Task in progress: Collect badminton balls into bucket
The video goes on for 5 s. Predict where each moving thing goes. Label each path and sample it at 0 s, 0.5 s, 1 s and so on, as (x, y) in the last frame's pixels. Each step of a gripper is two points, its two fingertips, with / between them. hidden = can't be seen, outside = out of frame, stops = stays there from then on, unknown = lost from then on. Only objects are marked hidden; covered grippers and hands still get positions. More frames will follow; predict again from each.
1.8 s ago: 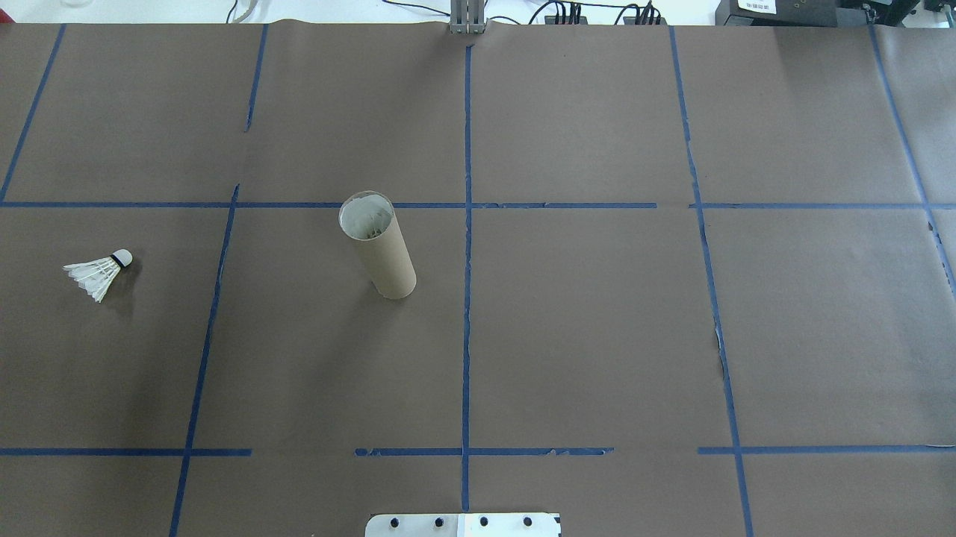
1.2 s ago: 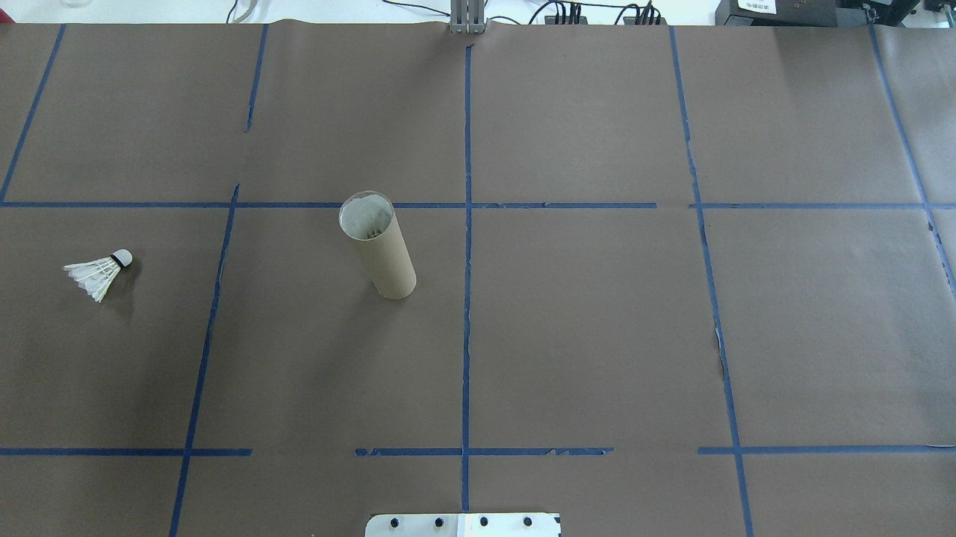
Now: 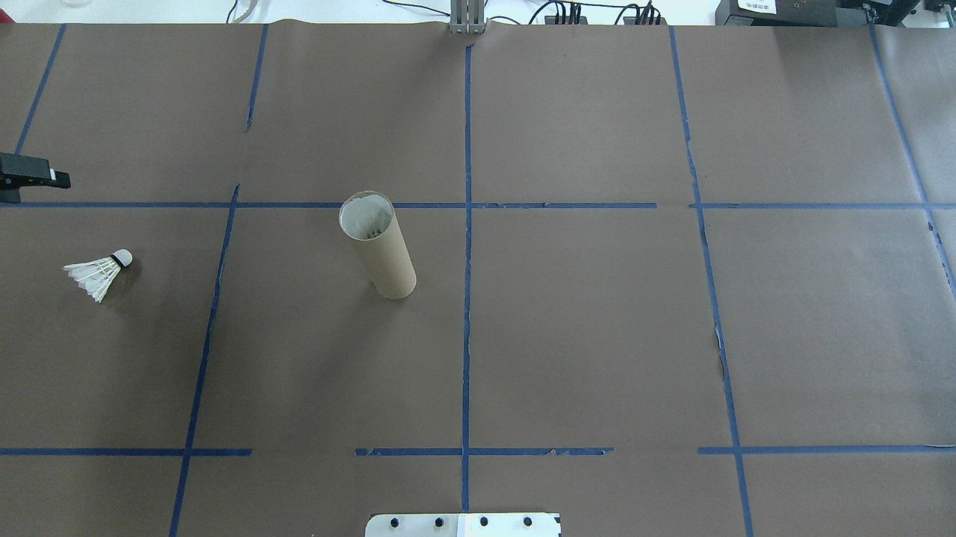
white feather shuttlecock: (99, 273) (99, 273) (99, 273) (99, 273) (99, 273) (104, 275) (106, 281) (100, 280) (112, 266) (130, 244) (143, 218)
black robot gripper: (69, 180)/(21, 198) (68, 220)/(27, 247) (85, 244)/(48, 277) (104, 252)/(71, 285) (118, 258)/(88, 283) (117, 268)/(110, 275) (116, 275)/(110, 281) (106, 272)/(102, 278) (118, 255)/(114, 263) (139, 234)/(135, 241) (154, 209)/(149, 216)

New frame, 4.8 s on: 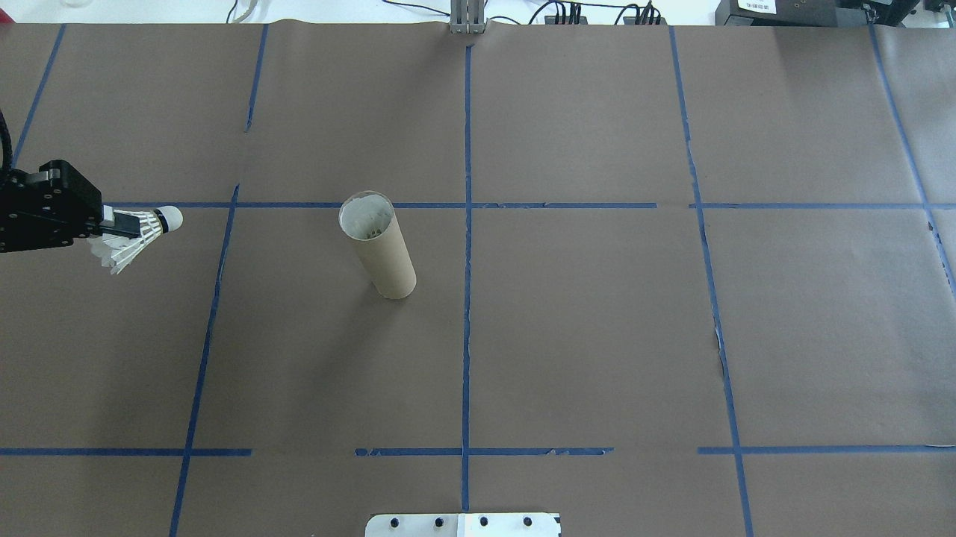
white feather shuttlecock: (131, 234) (168, 183) (227, 182) (267, 185) (292, 167) hidden hidden hidden hidden hidden (366, 216)
black robot gripper: (140, 225)/(136, 233) (184, 174)/(178, 181) (252, 175)/(245, 182) (297, 182)/(290, 189) (323, 173)/(315, 179) (368, 191)/(359, 197) (380, 206)/(371, 212) (382, 217)/(372, 223) (391, 222)/(372, 228) (404, 212)/(363, 209) (378, 166)/(342, 162)

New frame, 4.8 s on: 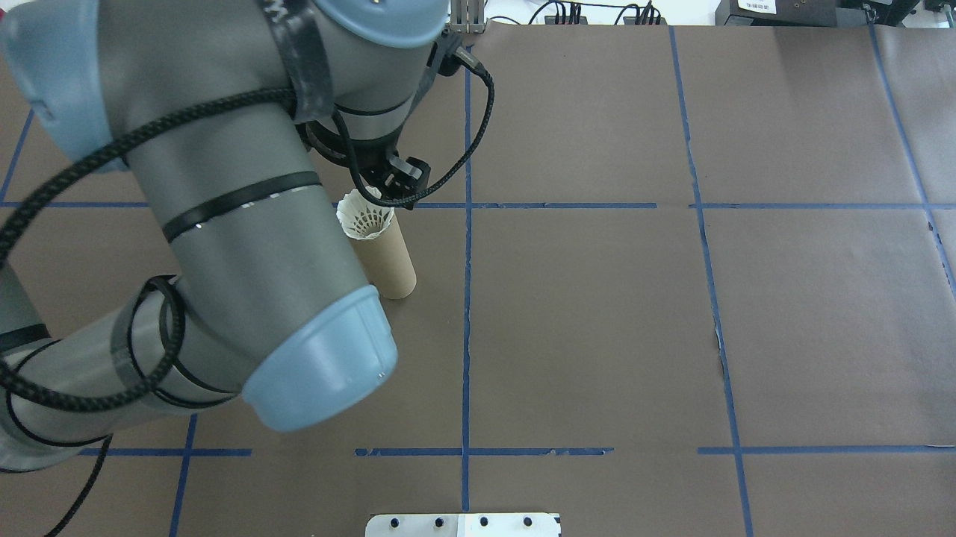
black robot gripper: (409, 197)/(363, 185) (315, 117)/(296, 124) (220, 104)/(210, 116) (91, 106)/(82, 116) outside outside outside outside outside outside outside

